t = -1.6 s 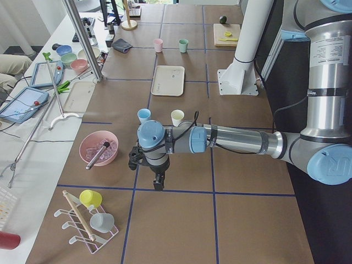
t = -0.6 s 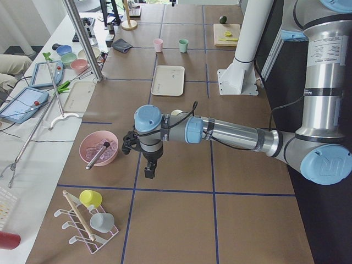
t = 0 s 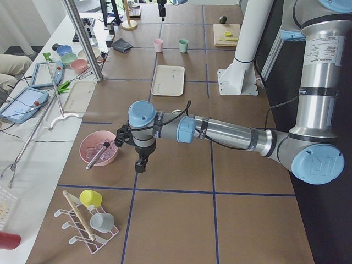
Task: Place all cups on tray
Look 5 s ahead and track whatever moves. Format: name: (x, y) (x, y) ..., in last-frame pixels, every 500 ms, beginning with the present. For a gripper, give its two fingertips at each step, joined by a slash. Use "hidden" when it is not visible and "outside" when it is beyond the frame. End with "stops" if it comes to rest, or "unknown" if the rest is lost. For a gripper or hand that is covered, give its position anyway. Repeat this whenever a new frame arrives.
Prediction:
pink cup: (158, 46) (158, 46) (158, 46) (158, 46) (157, 46) (155, 52) (159, 61) (161, 67) stops
robot's left gripper: (143, 170)/(151, 152) (143, 170)/(151, 152) (143, 169)/(151, 152) (143, 169)/(151, 151) (143, 169)/(151, 151) (143, 168)/(151, 151) (143, 168)/(151, 151) (143, 168)/(151, 151) (141, 162)/(147, 144) (146, 137)/(150, 122) (160, 125)/(161, 112)
robot's right gripper: (164, 22)/(162, 18) (157, 38)/(156, 33) (158, 42)/(157, 37) (159, 44)/(158, 39) (158, 44)/(158, 43) (157, 49)/(157, 49) (161, 61)/(161, 61) (163, 65)/(164, 62) (158, 47)/(159, 41) (159, 27)/(157, 22) (164, 20)/(161, 16)

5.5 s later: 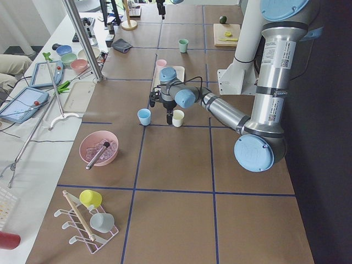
cream cup: (177, 118) (177, 117) (177, 115) (177, 112) (176, 97) (176, 84) stops
robot's left gripper: (170, 124)/(171, 112) (178, 125)/(179, 113) (181, 125)/(181, 115) (177, 116)/(177, 115) (172, 96)/(172, 96) (178, 86)/(178, 86) (180, 86)/(180, 85) (179, 88)/(177, 81) (177, 94)/(176, 84) stops
robot's right gripper: (164, 20)/(161, 16) (164, 20)/(161, 16) (164, 20)/(161, 16) (164, 20)/(161, 16) (164, 20)/(161, 16) (164, 20)/(161, 16) (164, 20)/(161, 16) (165, 21)/(163, 17) (172, 31)/(171, 26) (179, 40)/(178, 34) (184, 43)/(183, 37)

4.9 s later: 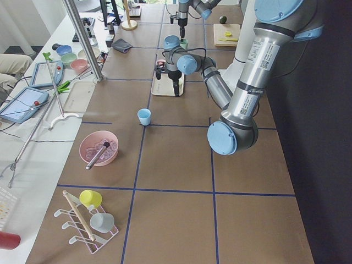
green cup: (183, 46) (183, 46) (182, 47) hidden hidden hidden hidden hidden hidden (178, 67) (178, 67)
robot's left gripper: (178, 96)/(177, 86) (178, 97)/(177, 86) (178, 97)/(177, 86) (178, 97)/(177, 86) (178, 97)/(177, 86) (178, 97)/(177, 86) (177, 97)/(177, 86) (169, 102)/(169, 91) (156, 112)/(157, 102) (150, 120)/(150, 109) (146, 125)/(145, 114)
robot's right gripper: (183, 42)/(182, 36) (184, 44)/(184, 41) (183, 45)/(183, 45) (181, 53)/(181, 53) (179, 62)/(180, 62) (180, 65)/(180, 64) (173, 59)/(175, 53) (165, 38)/(165, 33) (167, 23)/(165, 18) (170, 20)/(167, 15) (170, 20)/(167, 15)

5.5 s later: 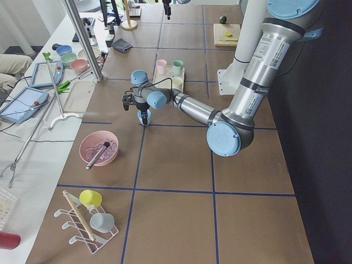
light blue cup: (144, 117) (145, 109) (145, 101) (152, 91) (158, 82) (159, 82) hidden hidden hidden (159, 82) (159, 82)
robot's left gripper: (146, 125)/(145, 115) (147, 120)/(147, 119) (145, 107)/(145, 107) (157, 89)/(157, 89) (161, 84)/(161, 83) (162, 85)/(160, 81) (165, 92)/(163, 82) (156, 122)/(161, 110) (148, 159)/(156, 144) (160, 179)/(166, 162) (164, 186)/(168, 167)
robot's right gripper: (170, 20)/(167, 15) (170, 20)/(167, 16) (170, 20)/(167, 15) (170, 20)/(167, 15) (170, 20)/(167, 15) (170, 20)/(167, 16) (170, 20)/(168, 16) (171, 20)/(169, 15) (171, 20)/(169, 15) (171, 18)/(169, 13) (176, 7)/(174, 2)

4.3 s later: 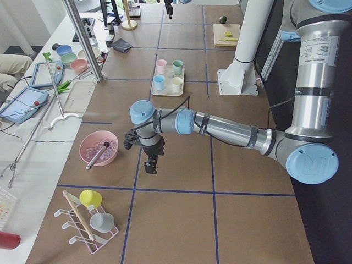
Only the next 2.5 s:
robot's left gripper: (155, 173)/(162, 156) (164, 185)/(168, 167) (165, 187)/(169, 169) (164, 185)/(168, 167) stops
robot's right gripper: (172, 20)/(169, 15) (173, 11)/(170, 6) (181, 5)/(180, 0) stops

